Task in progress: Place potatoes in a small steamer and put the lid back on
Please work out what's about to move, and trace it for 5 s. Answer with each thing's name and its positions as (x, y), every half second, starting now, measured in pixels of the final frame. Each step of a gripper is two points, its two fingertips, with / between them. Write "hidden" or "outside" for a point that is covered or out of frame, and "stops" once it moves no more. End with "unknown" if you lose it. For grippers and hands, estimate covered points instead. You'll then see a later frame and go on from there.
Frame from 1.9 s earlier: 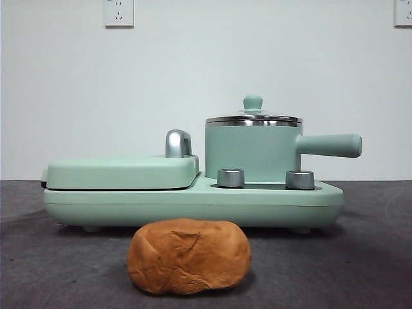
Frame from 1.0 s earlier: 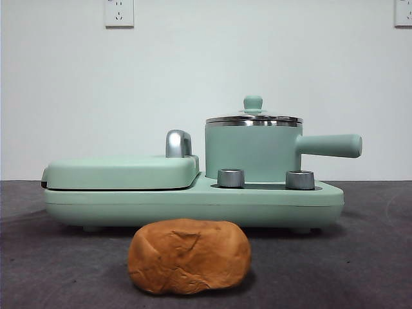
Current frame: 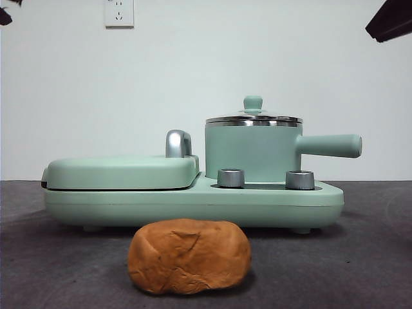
glass lid with green knob: (254, 113) (254, 113) (254, 113) (254, 113) (254, 113) (254, 113) (254, 112) (250, 89) (228, 39) (180, 23) (154, 12)
left gripper: (10, 21)/(21, 4) (65, 33)/(83, 14) (131, 53)/(156, 35) (207, 79)/(235, 69) (241, 88)/(268, 80) (243, 107)/(270, 104) (251, 106)/(267, 103) (253, 82)/(261, 79) (232, 26)/(240, 23) (184, 9)/(195, 7) outside
right gripper: (368, 31)/(378, 41) (368, 34)/(384, 45) (368, 35)/(389, 47) (369, 37)/(390, 49) (374, 42)/(394, 56) (376, 45)/(397, 58) (382, 52)/(402, 65) (386, 57)/(406, 69) (382, 61)/(401, 74) (356, 85)/(370, 105) (268, 137)/(288, 139)

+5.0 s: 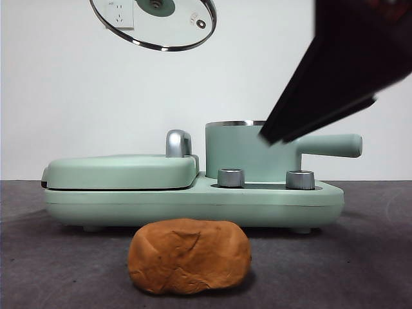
brown potato: (189, 256) (189, 256) (201, 224) (294, 141) (303, 42) (265, 66) (257, 126) hidden hidden hidden hidden
glass lid with green knob: (153, 12) (154, 10) (154, 10) (154, 10) (153, 11) (153, 11) (153, 11) (153, 11) (153, 11) (164, 18) (207, 38)
left gripper: outside outside outside outside outside outside outside outside outside (174, 7)/(185, 5) (211, 24)/(220, 21)
right gripper: (265, 139)/(284, 140) (200, 222)/(224, 213) (214, 214)/(238, 205) (305, 132)/(327, 127) (306, 31)/(334, 34) (264, 61)/(292, 60) (254, 123)/(271, 120) (254, 107)/(277, 108) (288, 57)/(316, 64) (354, 72)/(383, 84) (394, 65)/(409, 78)

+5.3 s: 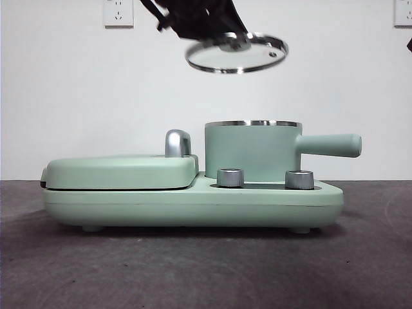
glass lid with green knob: (236, 52) (247, 88) (250, 105) (252, 110) (254, 111) stops
left gripper: (239, 37)/(247, 33) (249, 78)/(257, 74) (253, 99)/(260, 96) (254, 105)/(262, 102) (256, 106)/(264, 103) (259, 108)/(268, 106) (255, 109)/(264, 107) (247, 109)/(260, 106) (235, 94)/(252, 92) (214, 83)/(234, 80) (187, 70)/(210, 60)
right gripper: (408, 47)/(411, 60) (408, 47)/(411, 60) (408, 47)/(411, 60) (408, 47)/(411, 60) (408, 47)/(411, 60) (408, 47)/(411, 60) (408, 47)/(411, 60) (408, 47)/(411, 60) (408, 46)/(411, 59) (408, 46)/(411, 59) (398, 64)/(411, 79)

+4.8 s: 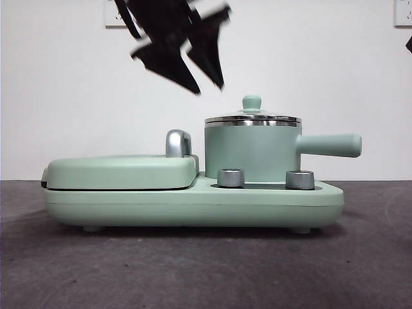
left gripper: (199, 93)/(222, 88) (165, 50)/(189, 36) (104, 47)/(130, 27) (53, 75)/(74, 59) (50, 76)/(58, 68) outside outside outside outside outside outside
right gripper: (408, 46)/(411, 59) (380, 82)/(403, 97) (323, 95)/(352, 112) (301, 100)/(324, 116) (305, 98)/(313, 105) (306, 98)/(312, 103) (306, 98)/(312, 103) (308, 93)/(314, 98) (312, 86)/(318, 91) outside outside

